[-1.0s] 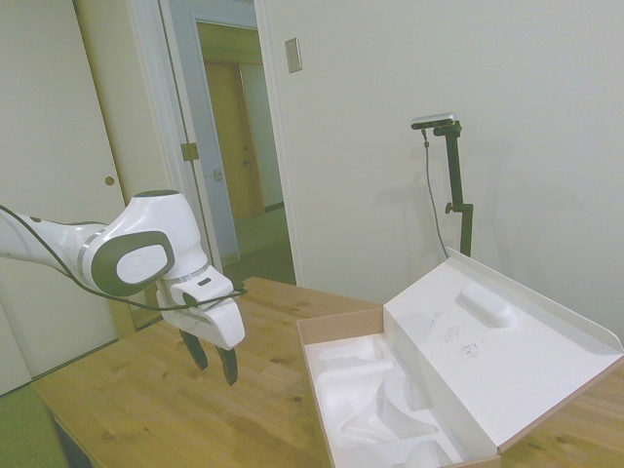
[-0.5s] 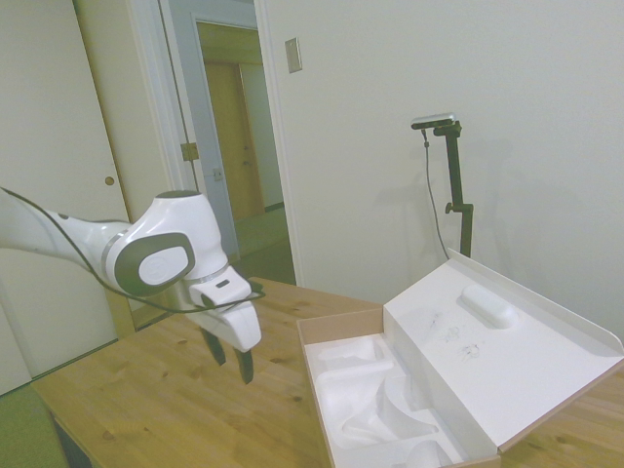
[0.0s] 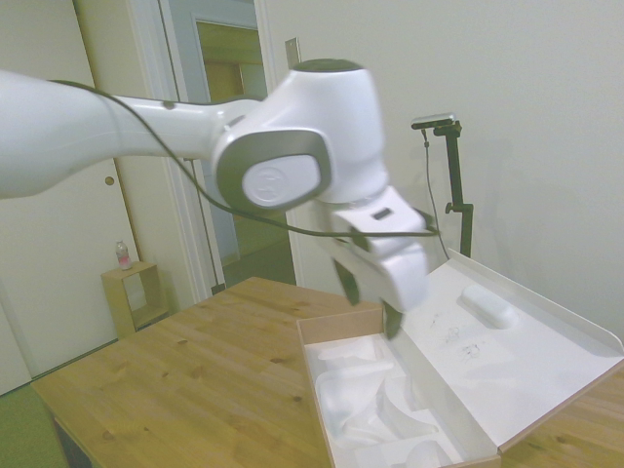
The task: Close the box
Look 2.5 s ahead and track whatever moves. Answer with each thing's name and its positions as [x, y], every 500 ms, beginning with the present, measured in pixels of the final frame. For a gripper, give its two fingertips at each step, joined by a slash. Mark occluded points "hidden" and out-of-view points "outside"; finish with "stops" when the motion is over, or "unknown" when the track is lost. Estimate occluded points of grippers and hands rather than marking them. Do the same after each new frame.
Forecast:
cardboard box with white interior and hinged lid: [444, 369] [444, 369] [444, 369] [444, 369] [439, 363] [431, 356]
gripper: [364, 321]/[333, 293] [560, 333]/[506, 292] outside outside [565, 321]/[520, 287] [369, 248]/[346, 230]

